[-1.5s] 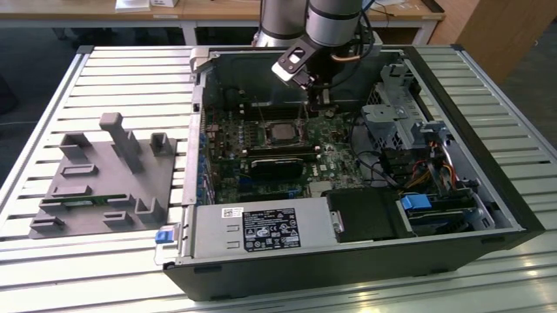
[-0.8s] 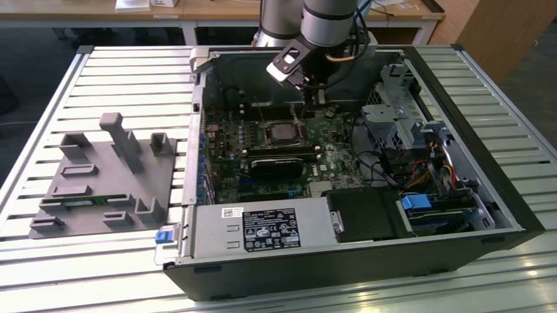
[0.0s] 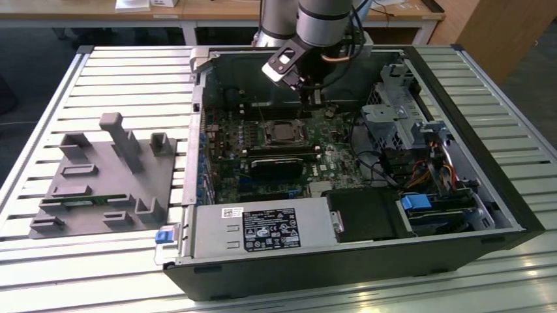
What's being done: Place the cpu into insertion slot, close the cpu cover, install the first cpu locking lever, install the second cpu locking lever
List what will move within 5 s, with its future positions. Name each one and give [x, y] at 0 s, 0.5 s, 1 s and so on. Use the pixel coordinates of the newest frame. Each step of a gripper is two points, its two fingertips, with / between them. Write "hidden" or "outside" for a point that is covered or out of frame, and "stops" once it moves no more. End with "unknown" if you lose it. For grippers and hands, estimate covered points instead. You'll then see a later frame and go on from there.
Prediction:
gripper: [304, 122]/[304, 121] [302, 123]/[302, 123] [300, 125]/[299, 125] [298, 126]/[298, 125] [297, 127]/[297, 126] [295, 128]/[295, 128] [294, 130]/[294, 130] stops

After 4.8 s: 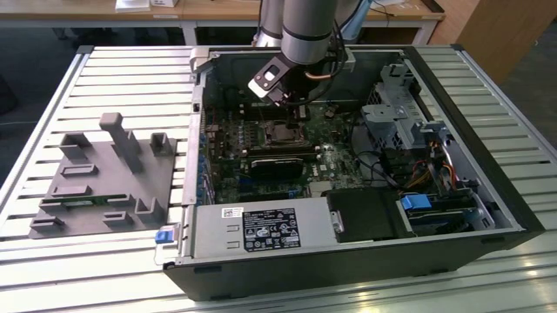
gripper: [292, 132]/[292, 132] [289, 134]/[289, 133] [286, 134]/[286, 134] [284, 134]/[284, 134] [280, 134]/[280, 134] [276, 134]/[276, 134] [273, 135]/[273, 135] [272, 136]/[272, 136] [273, 136]/[273, 136] [276, 137]/[276, 137] [279, 137]/[279, 136]

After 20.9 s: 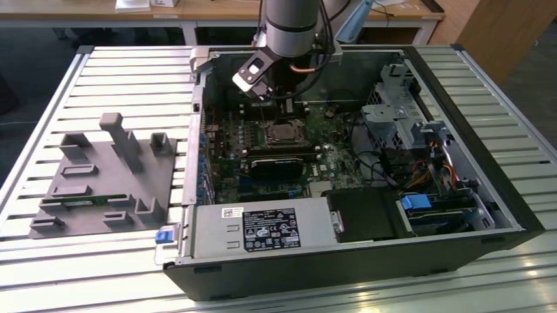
gripper: [281, 128]/[281, 128] [282, 125]/[282, 125] [283, 119]/[283, 118] stops

